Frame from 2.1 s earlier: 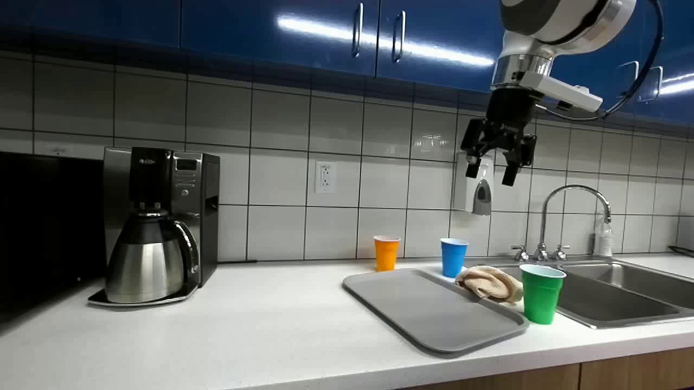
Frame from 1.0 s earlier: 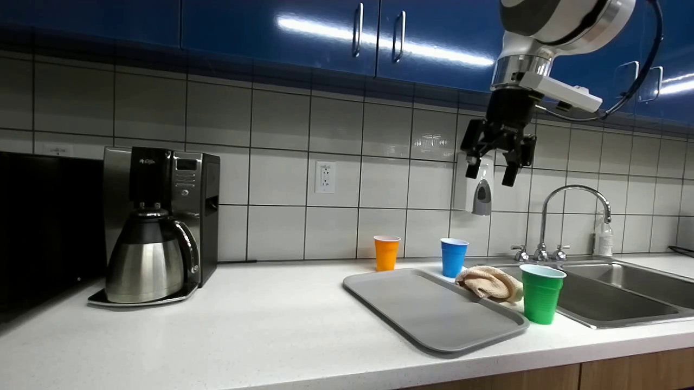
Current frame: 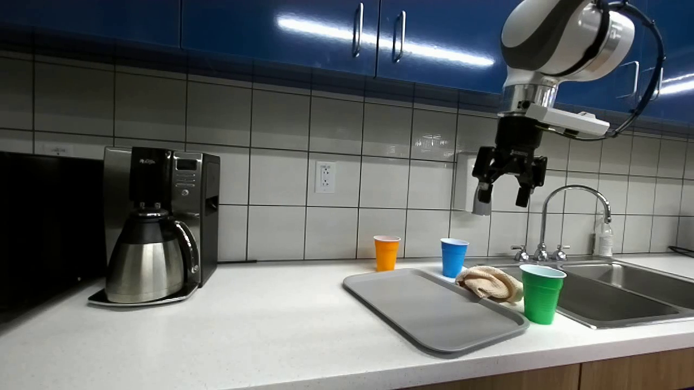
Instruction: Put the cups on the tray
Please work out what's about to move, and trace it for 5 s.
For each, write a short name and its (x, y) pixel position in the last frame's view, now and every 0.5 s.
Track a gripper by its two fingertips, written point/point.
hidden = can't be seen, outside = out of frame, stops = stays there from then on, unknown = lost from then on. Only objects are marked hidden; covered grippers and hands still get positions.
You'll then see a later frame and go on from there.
green plastic cup: (541, 294) (541, 294) (541, 294) (541, 294) (541, 294) (541, 294) (541, 294) (541, 294) (540, 293) (536, 288) (526, 275)
gripper: (519, 206)/(487, 203) (537, 219)/(504, 218) (538, 239)/(505, 239) (537, 248)/(505, 250) (541, 257)/(508, 260) (537, 264)/(504, 267) (539, 273)/(506, 276) (534, 276)/(510, 279) (525, 280)/(519, 280) (522, 276)/(520, 277) (512, 258)/(510, 259)

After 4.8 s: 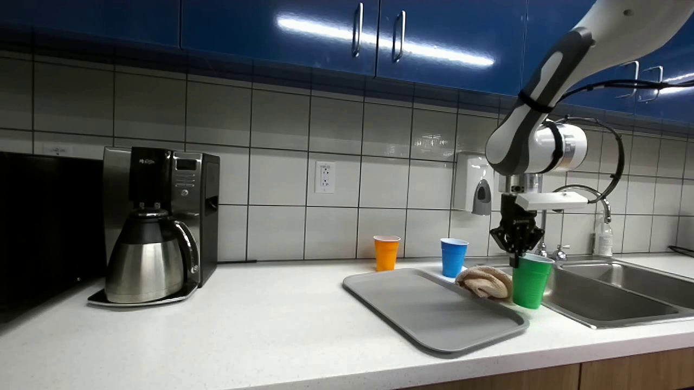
green plastic cup: (531, 281) (517, 267) (506, 274) (500, 281) (500, 285) (503, 290) (503, 294) stops
gripper: (517, 267)/(515, 267) (505, 253)/(503, 253) (493, 259)/(491, 259) (486, 268)/(485, 268) (486, 272)/(485, 272) (489, 277)/(487, 278) (491, 283)/(488, 284) (496, 273)/(477, 280) (493, 252)/(466, 261) (487, 237)/(458, 244) (480, 232)/(451, 237)

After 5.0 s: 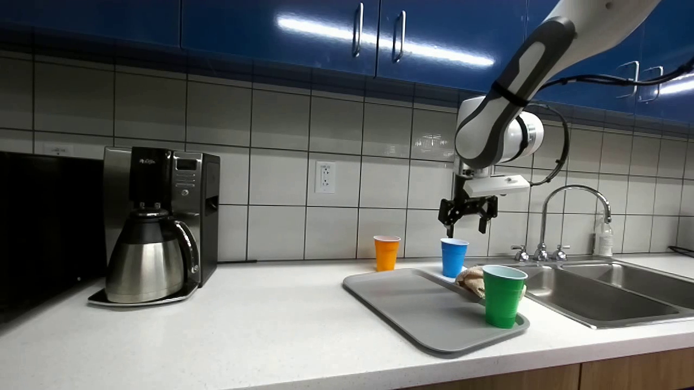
gripper: (480, 232)/(451, 237) (477, 232)/(449, 236) (466, 231)/(439, 234) (459, 232)/(433, 234) (454, 234)/(429, 236) (452, 236)/(427, 238) (450, 239)/(426, 241) (450, 242)/(426, 244) (451, 245)/(428, 247) (446, 248)/(436, 250) (443, 249)/(442, 249)

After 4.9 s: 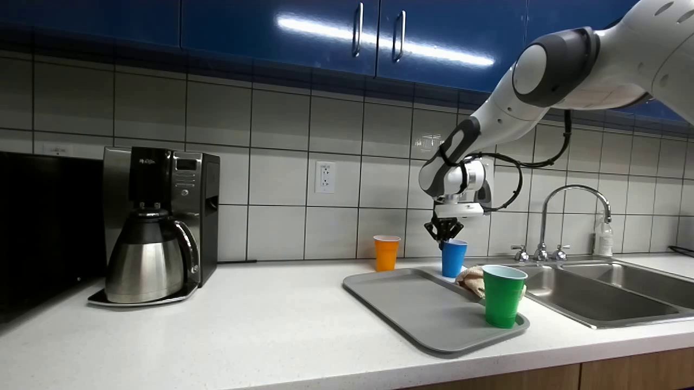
blue plastic cup: (453, 258) (455, 255) (454, 243) (451, 241) (445, 239) (435, 247) (434, 253) (433, 260) (435, 265) stops
gripper: (443, 249)/(442, 249) (445, 246)/(444, 246) (445, 234)/(444, 235) (442, 233)/(441, 233) (435, 230)/(434, 230) (425, 236)/(424, 236) (421, 244)/(420, 244) (423, 249)/(421, 249) (424, 254)/(423, 254) (432, 253)/(421, 256) (436, 242)/(414, 248)

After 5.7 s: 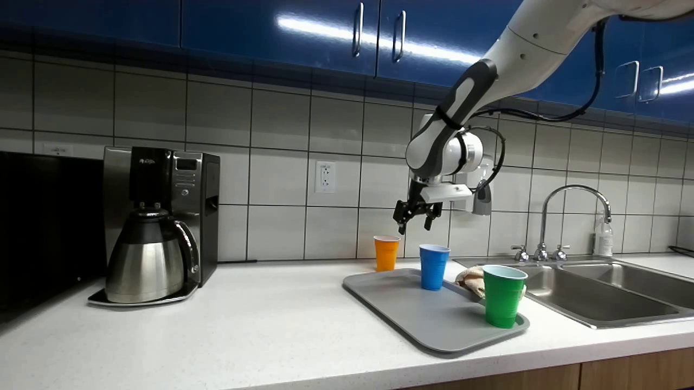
gripper: (425, 229)/(403, 234) (416, 230)/(394, 234) (403, 232)/(381, 237) (395, 236)/(373, 242) (387, 238)/(366, 244) (382, 242)/(365, 247) (376, 245)/(371, 246) (377, 244)/(376, 245) (377, 239)/(376, 240) (377, 230)/(376, 230) (378, 229)/(377, 229)

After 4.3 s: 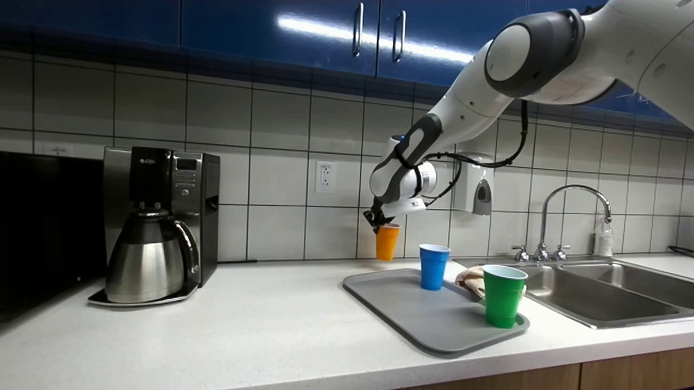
orange plastic cup: (386, 242) (387, 241) (388, 242) (391, 248) (399, 256) (405, 261) (403, 263) (401, 265) stops
gripper: (377, 232)/(376, 232) (377, 229)/(376, 229) (378, 230)/(377, 230) (380, 236)/(379, 236) (388, 245)/(387, 245) (395, 250)/(393, 250) (391, 252)/(390, 252) (388, 253)/(387, 254) (392, 253)/(386, 256) (398, 248)/(383, 258) (402, 236)/(382, 247)

